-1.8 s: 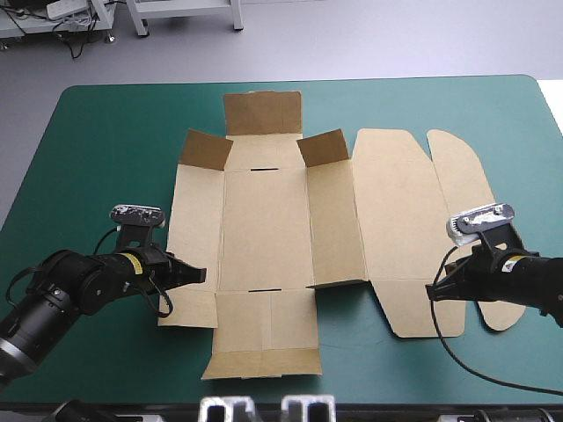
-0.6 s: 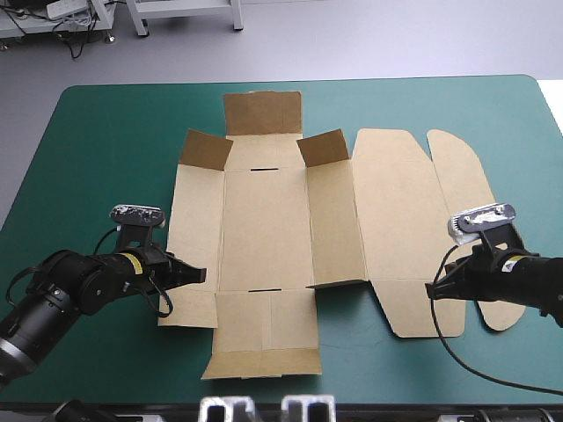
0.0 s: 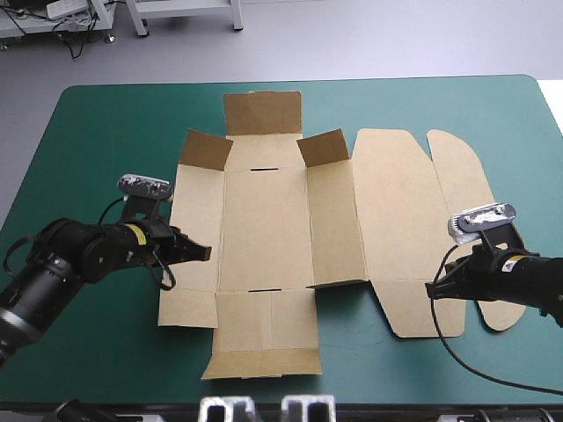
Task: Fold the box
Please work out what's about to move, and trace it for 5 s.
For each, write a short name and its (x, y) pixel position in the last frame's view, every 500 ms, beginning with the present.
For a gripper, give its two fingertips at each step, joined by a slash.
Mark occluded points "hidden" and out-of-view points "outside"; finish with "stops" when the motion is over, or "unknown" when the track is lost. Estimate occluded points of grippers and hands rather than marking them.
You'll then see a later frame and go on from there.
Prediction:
brown cardboard box: (325, 234) (325, 234) (325, 234) (325, 234) (326, 234) (328, 234) (332, 241) (337, 248) (337, 258) (324, 275) (329, 277)
left gripper: (210, 251)/(208, 258) (157, 216)/(146, 230) (139, 215)/(143, 231) (186, 250)/(179, 266) (196, 251)/(194, 256) (194, 250)/(192, 254) (210, 231)/(207, 229) (226, 212)/(222, 203) (240, 196)/(235, 167) (240, 203)/(234, 99) (239, 218)/(239, 108)
right gripper: (427, 287)/(429, 295) (427, 287)/(429, 295) (427, 287)/(429, 295) (427, 287)/(429, 296) (427, 288)/(429, 296) (427, 286)/(429, 294) (429, 259)/(431, 268) (430, 233)/(432, 242) (432, 204)/(434, 213) (425, 145)/(426, 154) (412, 100)/(413, 109)

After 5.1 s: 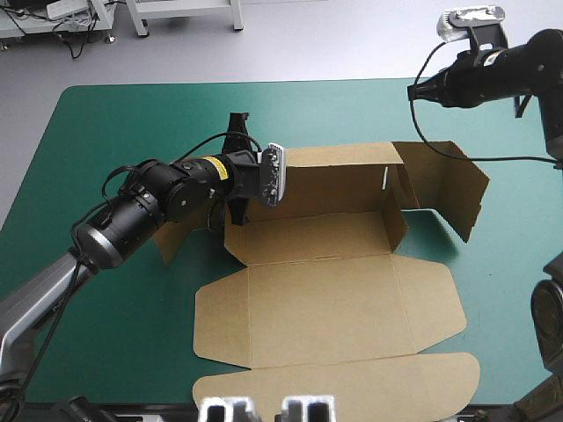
brown cardboard box: (330, 278) (328, 278) (326, 278) (319, 281) (316, 281) (313, 281) (313, 281) (315, 281) (318, 281) (320, 281) (323, 282)
left gripper: (239, 224)/(241, 115) (243, 222)/(239, 115) (245, 221)/(237, 116) (245, 224)/(232, 118) (241, 226)/(231, 119) (240, 227)/(233, 121) (242, 226)/(235, 121) (246, 227)/(240, 124) (250, 234)/(240, 129) (252, 242)/(238, 136) (240, 231)/(227, 139)
right gripper: (408, 89)/(410, 98) (401, 99)/(407, 115) (397, 113)/(407, 133) (404, 139)/(413, 154) (403, 182)/(409, 190) (398, 215)/(400, 234) (383, 224)/(397, 247) (368, 220)/(388, 244) (369, 220)/(389, 239) (374, 221)/(392, 233) (376, 219)/(395, 227)

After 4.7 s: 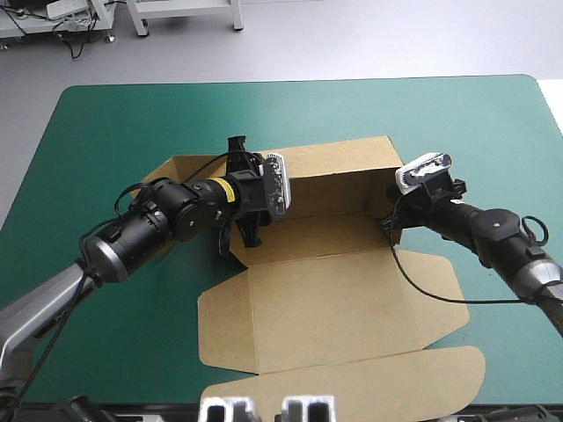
brown cardboard box: (321, 281) (325, 282) (328, 283) (332, 282) (336, 280) (335, 280) (335, 280) (332, 276) (323, 251) (338, 225) (344, 218)
left gripper: (253, 245)/(238, 138) (233, 223)/(222, 139) (214, 200)/(207, 140) (185, 185)/(180, 151) (149, 173)/(147, 169) (133, 173)/(131, 179) (128, 175)/(126, 181) (129, 173)/(127, 180) (125, 173)/(123, 180) (130, 164)/(129, 170) (171, 156)/(169, 161)
right gripper: (376, 222)/(393, 231) (377, 217)/(396, 225) (378, 213)/(399, 219) (374, 198)/(396, 206) (367, 178)/(389, 190) (362, 166)/(377, 181) (369, 156)/(383, 174) (366, 188)/(390, 202) (372, 175)/(393, 186) (404, 154)/(421, 161) (415, 147)/(433, 153)

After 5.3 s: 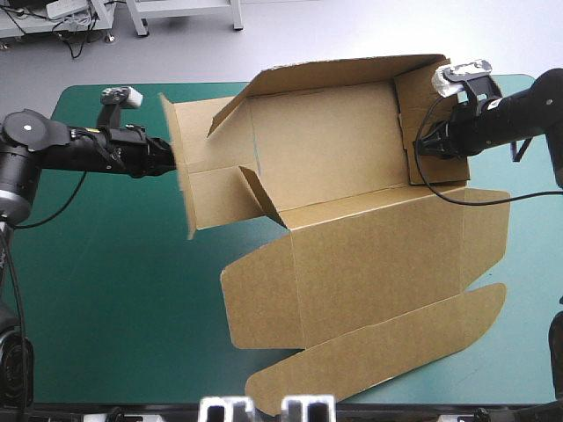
brown cardboard box: (347, 219) (357, 216) (358, 214) (354, 207) (355, 203) (354, 207) (344, 215) (351, 216) (364, 212) (356, 214) (348, 210)
left gripper: (195, 157)/(194, 163) (227, 149)/(227, 154) (238, 140)/(237, 145) (249, 140)/(248, 146) (254, 141)/(253, 147) (198, 147)/(196, 153) (175, 160)/(173, 166) (212, 149)/(211, 154) (238, 142)/(237, 148) (254, 141)/(253, 146) (255, 135)/(255, 141)
right gripper: (413, 146)/(431, 153) (408, 140)/(426, 147) (400, 135)/(421, 142) (400, 132)/(420, 140) (401, 130)/(421, 138) (402, 134)/(422, 141) (400, 141)/(420, 148) (413, 141)/(430, 148) (418, 137)/(437, 144) (397, 135)/(419, 143) (389, 132)/(412, 139)

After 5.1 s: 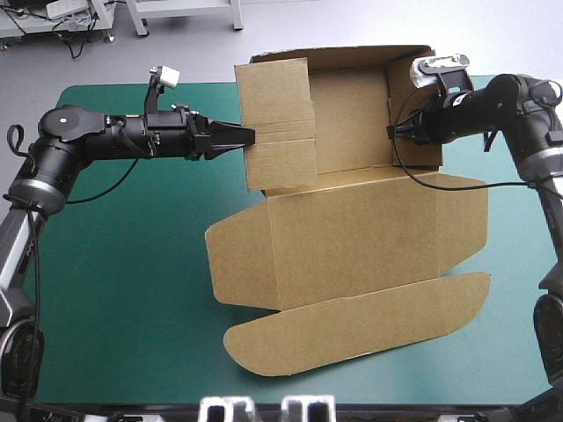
brown cardboard box: (347, 208) (343, 202) (333, 202) (318, 204) (319, 239) (319, 276) (321, 277) (309, 289) (304, 296) stops
left gripper: (255, 134)/(254, 140) (267, 133)/(266, 140) (273, 131)/(261, 145) (270, 139)/(239, 152) (274, 164)/(234, 174) (275, 197)/(234, 201) (275, 202)/(234, 205) (273, 212)/(236, 216) (271, 201)/(242, 207) (267, 173)/(253, 179) (255, 172)/(250, 177)
right gripper: (388, 131)/(411, 138) (380, 129)/(406, 137) (372, 130)/(400, 138) (363, 133)/(390, 141) (361, 160)/(384, 171) (345, 192)/(375, 202) (343, 189)/(376, 201) (344, 189)/(371, 201) (347, 184)/(368, 197) (350, 176)/(370, 188) (351, 175)/(371, 188)

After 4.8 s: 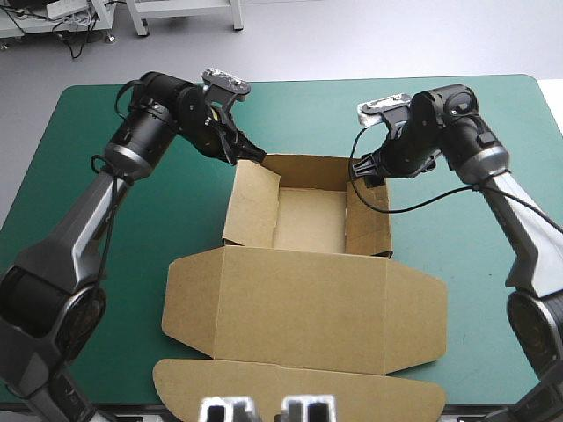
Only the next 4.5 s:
brown cardboard box: (304, 297) (304, 298) (304, 298) (306, 298) (380, 259) (443, 230) (477, 217) (487, 211) stops
left gripper: (265, 156)/(259, 161) (237, 201)/(232, 207) (209, 246)/(204, 253) (182, 290)/(178, 297) (185, 287)/(181, 294) (187, 284)/(182, 292) (188, 282)/(183, 290) (188, 282)/(183, 290) (190, 281)/(184, 289) (192, 280)/(187, 287)
right gripper: (352, 171)/(370, 183) (350, 184)/(372, 196) (348, 198)/(373, 210) (348, 210)/(376, 222) (404, 165)/(434, 175) (469, 142)/(500, 153) (521, 142)/(549, 157) (534, 140)/(561, 155) outside (463, 83)/(472, 92)

